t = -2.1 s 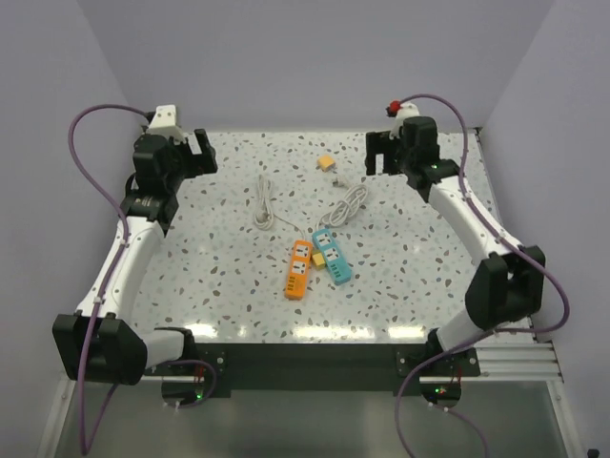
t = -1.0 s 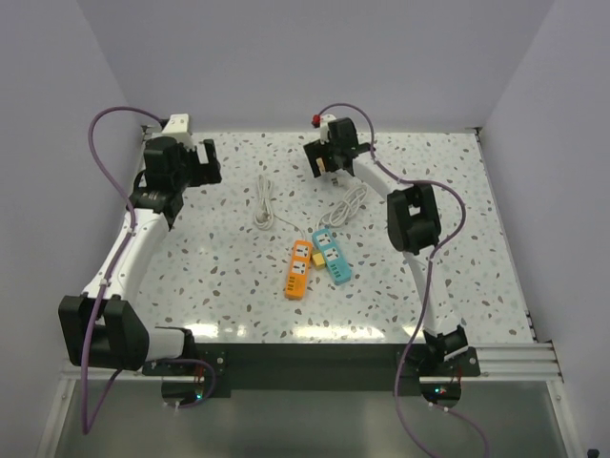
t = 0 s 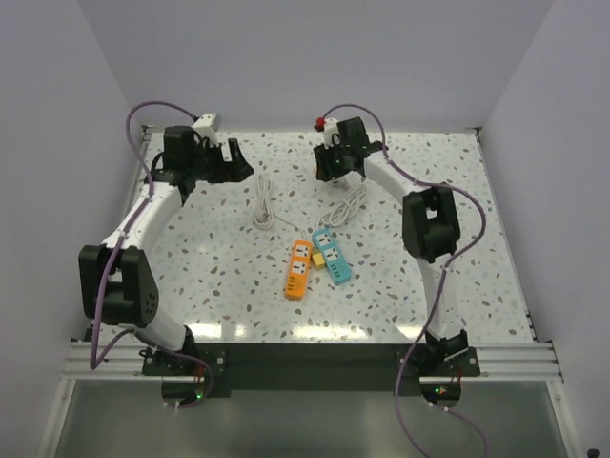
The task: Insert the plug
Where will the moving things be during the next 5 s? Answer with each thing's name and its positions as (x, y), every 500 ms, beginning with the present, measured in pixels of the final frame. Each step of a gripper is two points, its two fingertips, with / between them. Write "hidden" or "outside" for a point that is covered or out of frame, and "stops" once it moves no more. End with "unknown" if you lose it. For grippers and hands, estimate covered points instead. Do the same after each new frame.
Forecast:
orange-yellow plug adapter: (321, 171) (293, 189) (288, 195) (287, 197) (287, 195) (286, 193) (281, 194) (286, 192) (293, 188) (303, 185) (324, 187)
blue power strip: (332, 256) (332, 256) (332, 256) (332, 256) (332, 256) (332, 256) (332, 256) (332, 255) (336, 246) (349, 233) (353, 236)
blue strip's coiled white cord: (346, 205) (346, 205) (346, 205) (346, 205) (346, 205) (346, 205) (346, 205) (347, 205) (360, 200) (391, 199) (400, 209)
robot's left gripper: (227, 170)/(253, 170) (263, 183)/(279, 176) (277, 194)/(289, 184) (290, 196)/(293, 192) (290, 199)/(294, 194) (281, 190)/(286, 186) (273, 190)/(281, 189) (279, 186)/(287, 187) (280, 183)/(289, 183) (297, 178)/(306, 180) (325, 178)/(333, 182)
robot's right gripper: (319, 176)/(329, 171) (294, 192)/(303, 183) (289, 202)/(299, 193) (290, 202)/(299, 193) (286, 205)/(308, 190) (306, 201)/(336, 187) (327, 189)/(357, 189) (337, 203)/(364, 207) (352, 202)/(353, 202) (402, 198)/(403, 199) (409, 211)/(411, 212)

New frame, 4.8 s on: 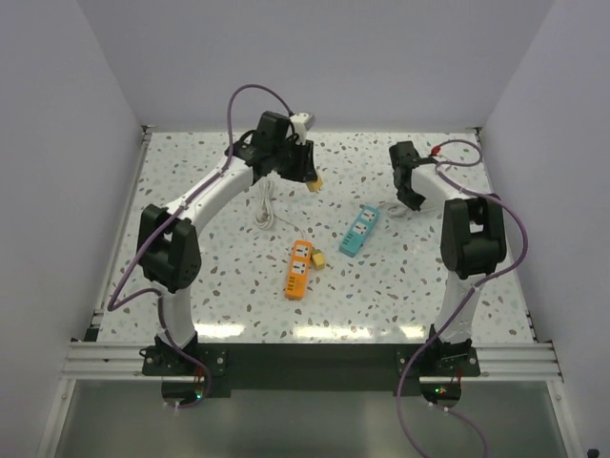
orange-yellow plug adapter: (314, 182) (336, 193) hidden hidden hidden hidden hidden hidden hidden hidden hidden
blue power strip: (359, 231) (345, 241) (340, 245) (339, 246) (338, 249) (337, 251) stops
blue strip's coiled white cord: (407, 206) (392, 214) (387, 216) (386, 213) (386, 214) stops
robot's left gripper: (308, 176)/(317, 178) (331, 177)/(340, 181) (330, 208)/(339, 213) (335, 203)/(345, 207) (345, 214)/(355, 218) (342, 216)/(351, 220) (341, 219)/(350, 224) (341, 222)/(351, 226) (341, 223)/(351, 228) (343, 229)/(353, 234) (345, 232)/(355, 237)
robot's right gripper: (415, 206)/(416, 207) (394, 215)/(395, 216) (392, 216)/(393, 217) (391, 212)/(392, 213) (390, 212)/(391, 213) (388, 216)/(389, 218) stops

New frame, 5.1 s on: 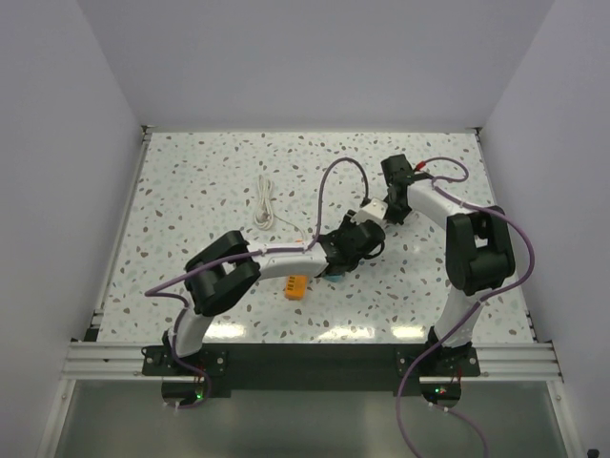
yellow plug adapter: hidden hidden (315, 260) (315, 260) hidden hidden (315, 261) (314, 244) (345, 185) (357, 146) (355, 144)
blue power strip: (340, 255) (341, 257) (343, 240) (346, 230) stops
blue strip's coiled white cord: (389, 219) (388, 218) (383, 203) (386, 195) (391, 198) stops
robot's left gripper: (347, 233)/(357, 238) (340, 240)/(357, 252) (320, 213)/(351, 231) (304, 239)/(331, 255) (307, 258)/(330, 273) (309, 259)/(330, 272) (312, 260)/(327, 270) (315, 250)/(323, 254) (344, 188)/(351, 188) (360, 158)/(364, 155) (360, 155)/(363, 152)
robot's right gripper: (388, 219)/(389, 220) (387, 217)/(389, 218) (385, 201)/(387, 202) (383, 189)/(399, 197) (384, 180)/(413, 191) (393, 187)/(424, 197) (395, 191)/(426, 201) (392, 192)/(424, 200) (376, 174)/(406, 182) (361, 157)/(380, 165) (368, 147)/(384, 156)

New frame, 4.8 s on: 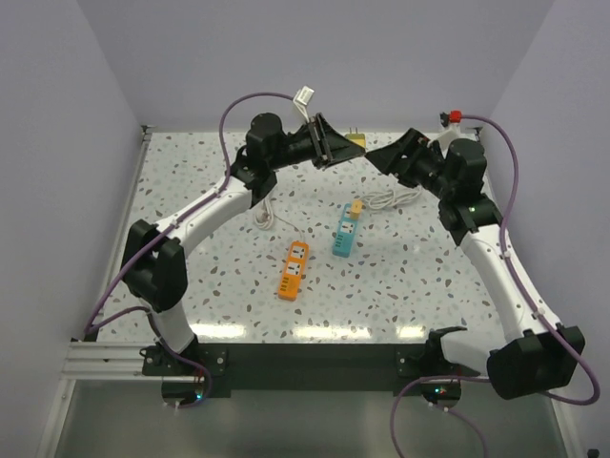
yellow plug adapter: (356, 142) (354, 147) (355, 147) (355, 147) (354, 154) (353, 181) (351, 200) (349, 205) (347, 203) (346, 200) (343, 199)
robot's left gripper: (361, 153)/(364, 150) (360, 160)/(362, 157) (362, 157)/(364, 156) (364, 157)/(365, 156) (361, 162)/(363, 160) (329, 154)/(329, 155) (329, 160)/(328, 161) (330, 163)/(328, 163) (343, 178)/(342, 177) stops
robot's right gripper: (366, 154)/(383, 162) (360, 137)/(370, 147) (354, 135)/(359, 140) (351, 140)/(353, 143) (347, 150)/(349, 151) (345, 176)/(346, 176) (343, 190)/(344, 189) (340, 196)/(341, 195) (338, 192)/(338, 191) stops

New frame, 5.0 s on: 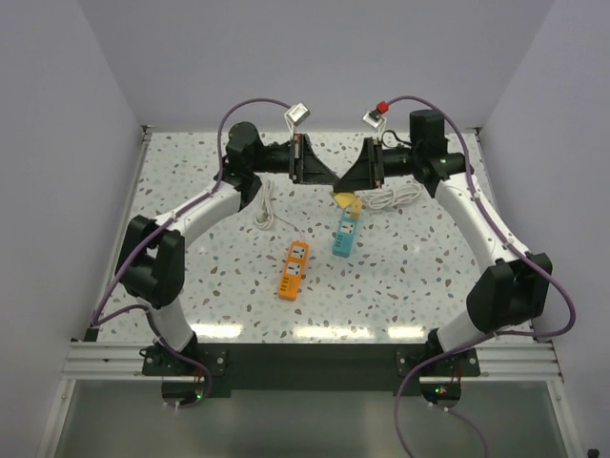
yellow plug adapter: (343, 198) (339, 189) (344, 159) (349, 143) (356, 141) (360, 138) (363, 132) (363, 143) (359, 200) (355, 223) (354, 225)
robot's left gripper: (340, 181)/(340, 181) (337, 177)/(337, 177) (337, 149)/(337, 149) (337, 127)/(337, 127) (347, 130)/(347, 130) (351, 127)/(351, 127) (356, 127)/(356, 122) (296, 138)/(310, 132) (276, 158)/(301, 159) (277, 164)/(301, 166) (278, 164)/(301, 168)
robot's right gripper: (334, 187)/(336, 187) (340, 176)/(345, 178) (357, 155)/(364, 159) (363, 147)/(369, 152) (363, 143)/(367, 146) (361, 139)/(362, 140) (361, 135)/(362, 136) (369, 132)/(375, 134) (352, 208)/(361, 210) (352, 219)/(361, 221) (351, 221)/(360, 223)

